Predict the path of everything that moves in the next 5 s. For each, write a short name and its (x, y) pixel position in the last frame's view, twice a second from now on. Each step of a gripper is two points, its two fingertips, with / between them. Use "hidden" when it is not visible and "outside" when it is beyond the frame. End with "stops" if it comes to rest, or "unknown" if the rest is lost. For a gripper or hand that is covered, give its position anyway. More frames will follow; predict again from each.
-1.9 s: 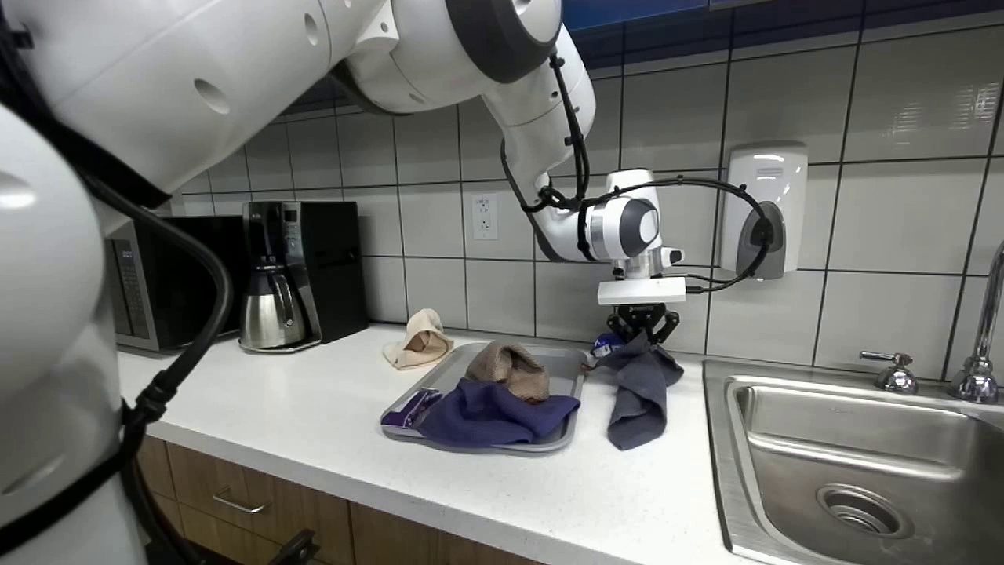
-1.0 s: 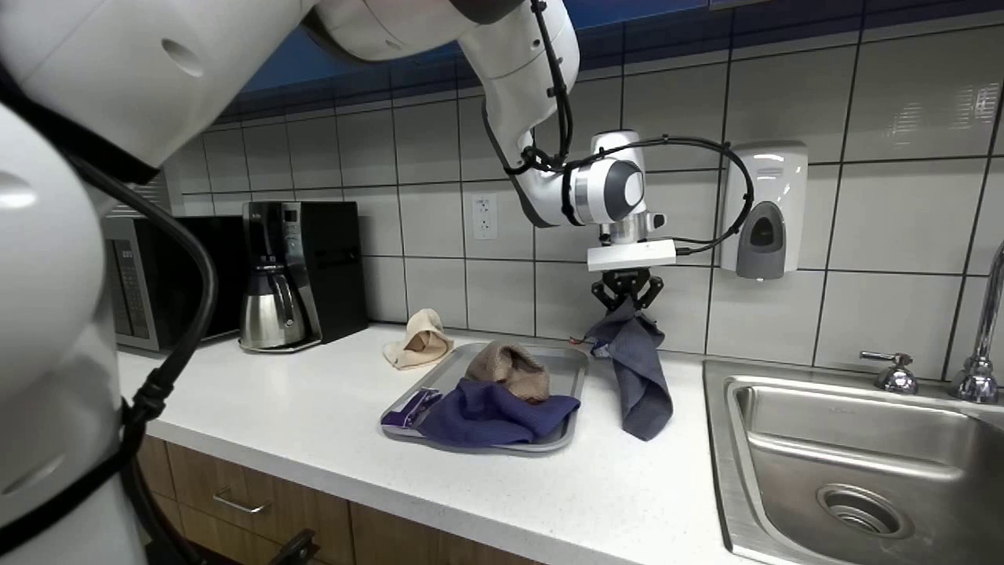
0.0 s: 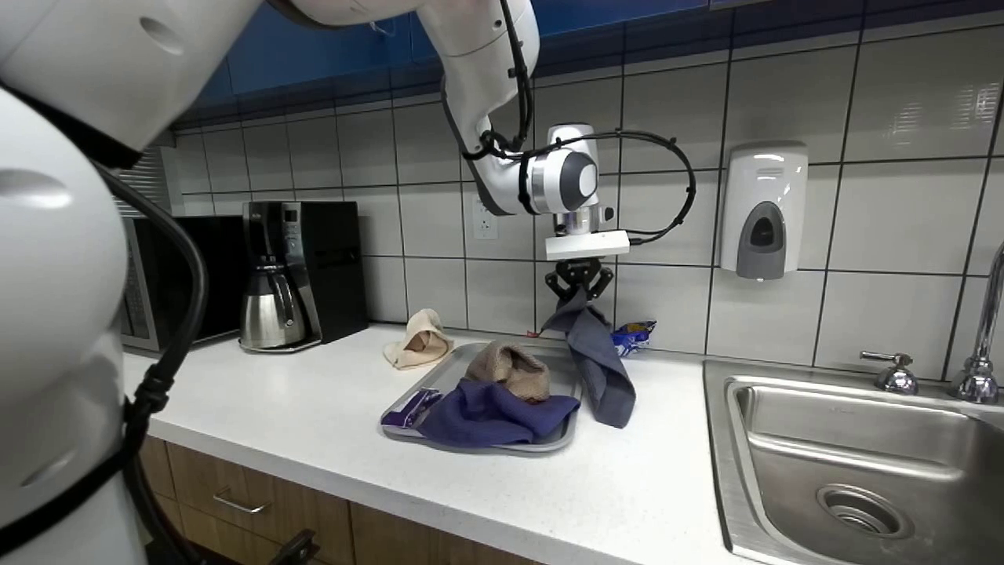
dark grey cloth: (595, 356) (576, 355) (560, 355) (549, 356) (537, 355) (527, 355) (526, 355) (534, 358) (543, 367) stops
gripper: (584, 318)/(580, 318) (562, 316)/(558, 317) (542, 318)/(538, 318) (529, 323)/(525, 324) (516, 328)/(512, 328) (503, 328)/(499, 329) (512, 332)/(508, 332) (532, 339)/(528, 340) (544, 365)/(540, 365) (555, 362)/(533, 365) (564, 343)/(523, 349)

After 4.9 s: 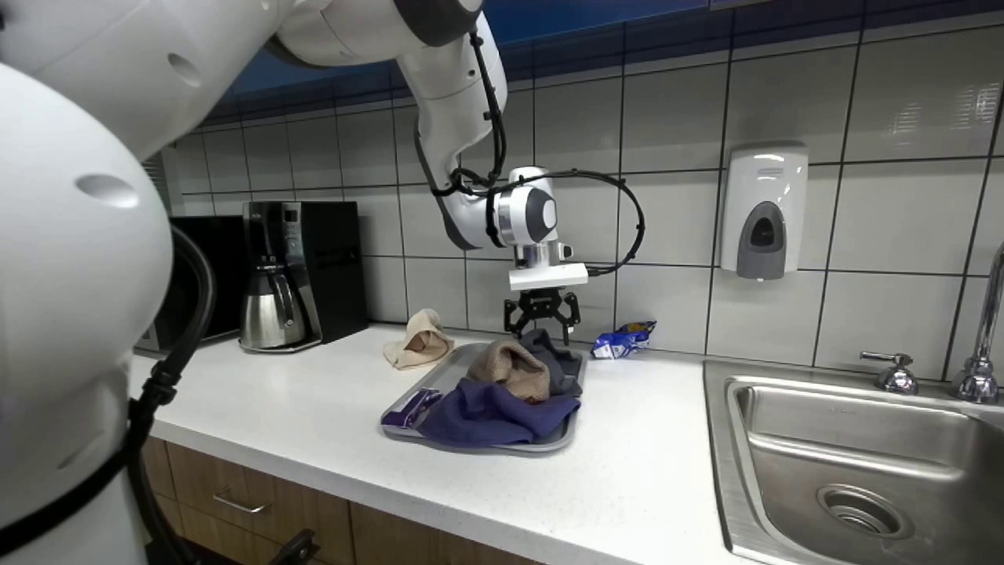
gripper: (565, 344)/(524, 350) (554, 331)/(513, 337) (543, 324)/(503, 330) (544, 325)/(503, 332) (544, 325)/(503, 332) (542, 318)/(501, 325) (529, 311)/(491, 319) (515, 309)/(480, 317) (499, 305)/(465, 314) (484, 307)/(450, 315) (479, 310)/(445, 318)

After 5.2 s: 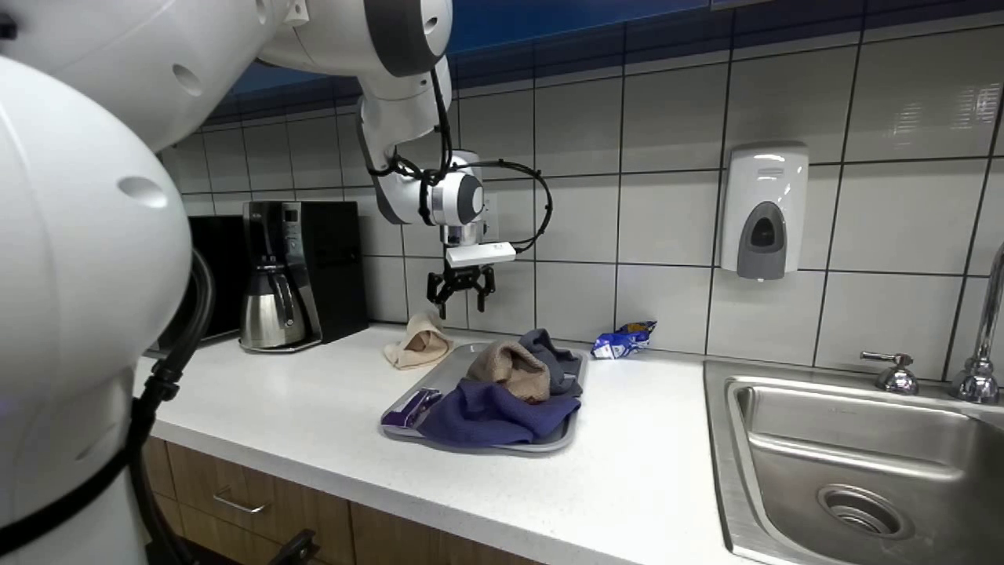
gripper: (479, 310)/(445, 318) (480, 310)/(446, 319) (473, 307)/(438, 316) (461, 301)/(425, 309) (442, 305)/(406, 312) (443, 309)/(406, 317) (445, 320)/(408, 328) (445, 328)/(408, 336) (443, 339)/(406, 347) (440, 343)/(413, 349) (430, 345)/(424, 346)

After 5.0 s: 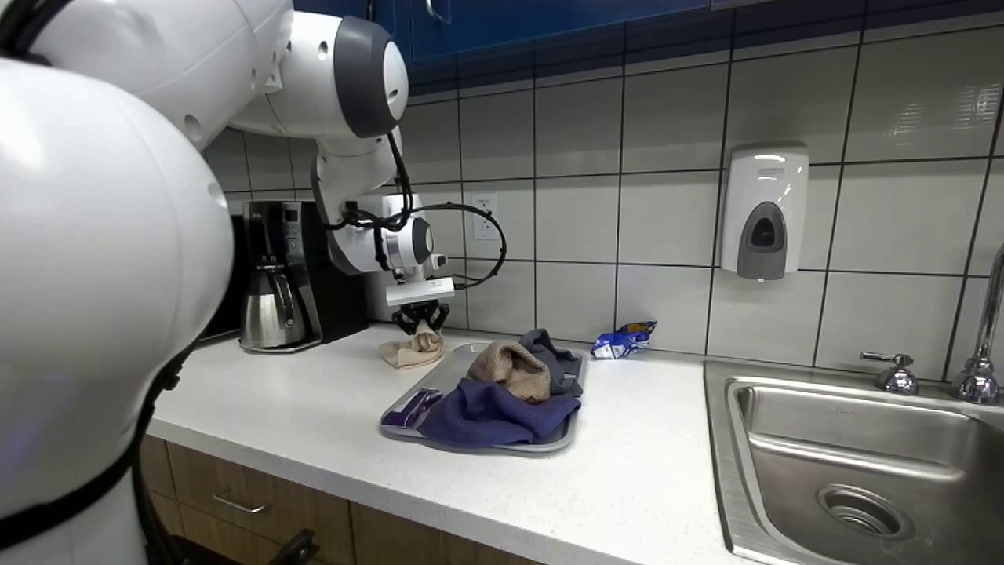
cream cloth: (414, 347) (412, 339) (409, 330) (409, 323) (417, 318) (436, 317) (454, 316) (460, 324) (469, 337) (479, 350) (483, 356)
gripper: (430, 345)/(424, 346) (423, 333)/(419, 334) (413, 313)/(409, 314) (414, 304)/(410, 305) (417, 301)/(413, 302) (437, 298)/(433, 299) (448, 291)/(444, 293) (456, 302)/(451, 304) (470, 319)/(465, 321) (485, 346)/(481, 348) (490, 360)/(485, 361)

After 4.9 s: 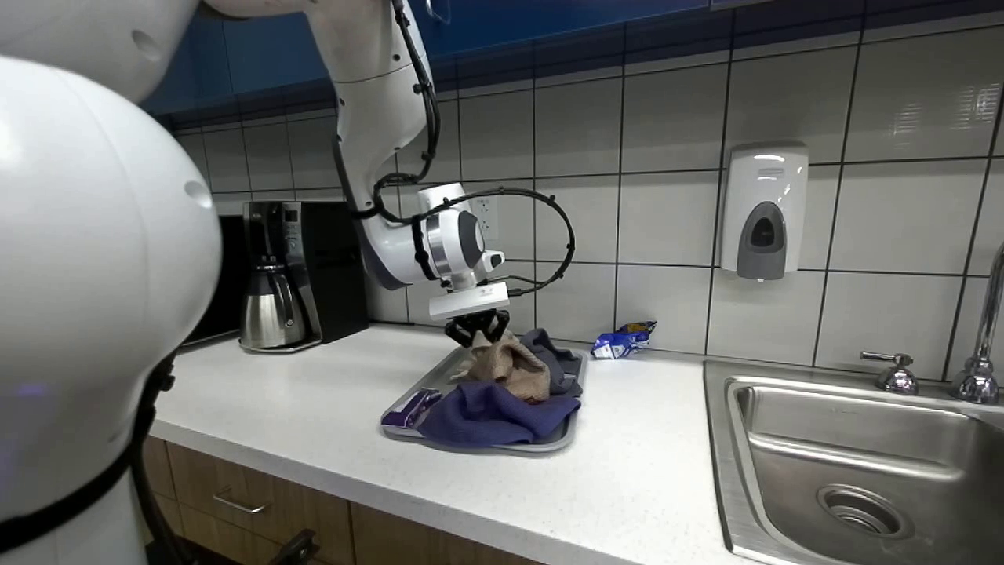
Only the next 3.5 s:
gripper: (489, 358)/(485, 359) (497, 354)/(476, 360) (501, 324)/(461, 336) (493, 308)/(453, 322) (470, 306)/(428, 320) (437, 316)/(391, 328) (426, 330)/(373, 338) (425, 330)/(370, 335)

